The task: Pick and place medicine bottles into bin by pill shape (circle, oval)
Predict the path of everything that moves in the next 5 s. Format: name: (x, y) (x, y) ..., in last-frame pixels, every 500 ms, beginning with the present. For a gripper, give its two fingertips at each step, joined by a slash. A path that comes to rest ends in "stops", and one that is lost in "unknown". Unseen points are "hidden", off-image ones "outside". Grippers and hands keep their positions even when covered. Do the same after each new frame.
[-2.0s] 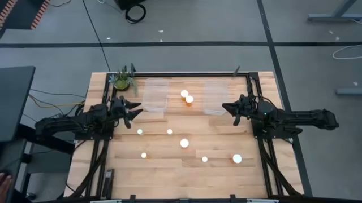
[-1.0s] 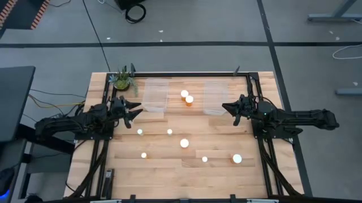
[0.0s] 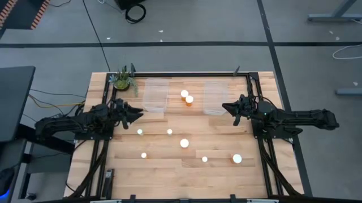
robot's left gripper: (143, 110)/(144, 114) (143, 109)/(143, 112) (144, 115)/(144, 118) (144, 115)/(145, 119) (138, 118)/(140, 123) (136, 123)/(138, 129) (135, 126)/(138, 132) (132, 128)/(133, 138) (133, 128)/(135, 137) (137, 130)/(139, 138) (142, 131)/(145, 138)

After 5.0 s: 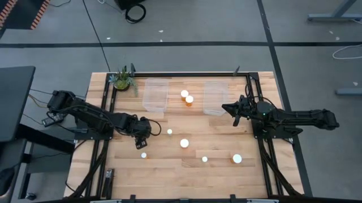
robot's left gripper: (142, 131)/(145, 138) (143, 131)/(144, 136) (145, 129)/(146, 133) (152, 113)/(154, 117) (156, 96)/(157, 100) (162, 85)/(163, 89) (162, 85)/(163, 89) (161, 84)/(163, 90) (162, 82)/(164, 89) (169, 102)/(170, 109) (169, 120)/(168, 127)

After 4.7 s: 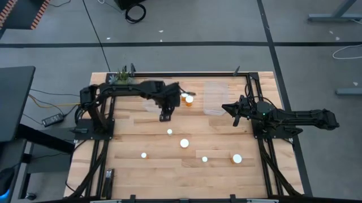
robot's left gripper: (172, 108)/(171, 115) (168, 125)/(166, 133) (167, 128)/(165, 136) (171, 130)/(170, 137) (171, 131)/(170, 135) (171, 114)/(171, 119) (162, 93)/(163, 97) (161, 96)/(163, 100) (162, 100)/(163, 104) (162, 101)/(164, 106) (162, 97)/(164, 103)

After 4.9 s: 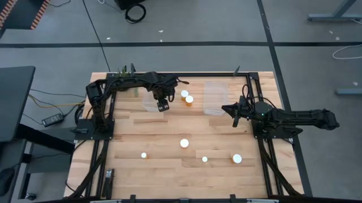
robot's left gripper: (162, 98)/(164, 105) (163, 97)/(165, 104) (149, 126)/(149, 134) (138, 139)/(139, 147) (138, 154)/(139, 161) (143, 153)/(145, 160) (145, 155)/(146, 159) (154, 143)/(155, 148) (163, 123)/(163, 127) (163, 100)/(163, 104) (159, 86)/(160, 90)

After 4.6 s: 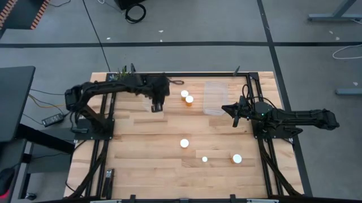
robot's left gripper: (162, 96)/(163, 100) (158, 86)/(159, 89) (153, 85)/(154, 89) (152, 87)/(154, 90) (152, 88)/(154, 91) (152, 88)/(154, 92) (153, 86)/(156, 92) (162, 85)/(164, 92) (177, 105)/(178, 112) (180, 123)/(180, 131) (189, 128)/(189, 136)

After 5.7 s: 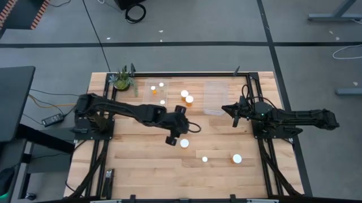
robot's left gripper: (187, 124)/(185, 131) (175, 117)/(174, 124) (163, 109)/(163, 116) (154, 97)/(155, 104) (154, 98)/(155, 105) stops
robot's right gripper: (221, 107)/(222, 106) (221, 108)/(222, 107) (226, 97)/(227, 95) (228, 88)/(229, 87) (206, 94)/(207, 92) (191, 95)/(193, 92) (188, 96)/(192, 90) (187, 98)/(191, 93) (186, 102)/(191, 96) (188, 101)/(192, 94) (193, 102)/(192, 93)

